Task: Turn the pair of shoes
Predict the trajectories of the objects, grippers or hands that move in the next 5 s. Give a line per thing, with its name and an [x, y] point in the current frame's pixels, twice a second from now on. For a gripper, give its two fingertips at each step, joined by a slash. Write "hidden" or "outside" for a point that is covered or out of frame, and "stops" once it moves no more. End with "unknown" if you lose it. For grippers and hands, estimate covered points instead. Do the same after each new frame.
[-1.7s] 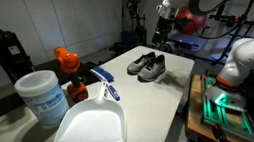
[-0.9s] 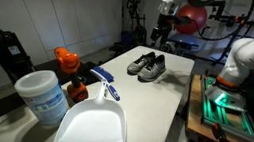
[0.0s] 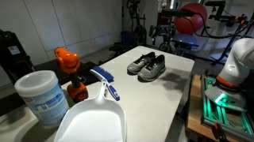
gray running shoe: [152, 68] [152, 68] [152, 68] [152, 68] [152, 68] [152, 68] [152, 68] [152, 68] [152, 68] [153, 67] [156, 63]
gripper: [167, 44]/[154, 45] [169, 45]/[155, 46] [169, 50]/[155, 51] [166, 52]/[153, 52] [162, 54]/[150, 53] [160, 57]/[148, 56] [159, 60]/[148, 58] [159, 62]/[148, 60] [156, 63]/[150, 62] [154, 62]/[151, 62] [155, 59]/[152, 59]

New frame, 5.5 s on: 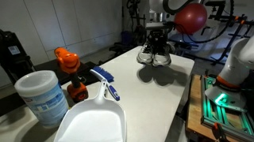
gray running shoe: [146, 51] [147, 51] [147, 51] [145, 49] [144, 49] [145, 50] [146, 53] [147, 59] [145, 65] [143, 69] [142, 69]
gray running shoe: [162, 53] [162, 53] [162, 53] [159, 51] [155, 49] [153, 49] [153, 51] [153, 57] [152, 62] [151, 64] [151, 64]
gripper: [157, 48]/[154, 48] [157, 47]/[154, 48] [157, 48]/[154, 48] [151, 43]/[149, 44] [146, 42]/[144, 43] [143, 46]/[142, 46] [143, 49]/[142, 49] [143, 53]/[142, 54] [142, 60]/[141, 61] [141, 57]/[138, 59] [143, 48]/[137, 51]

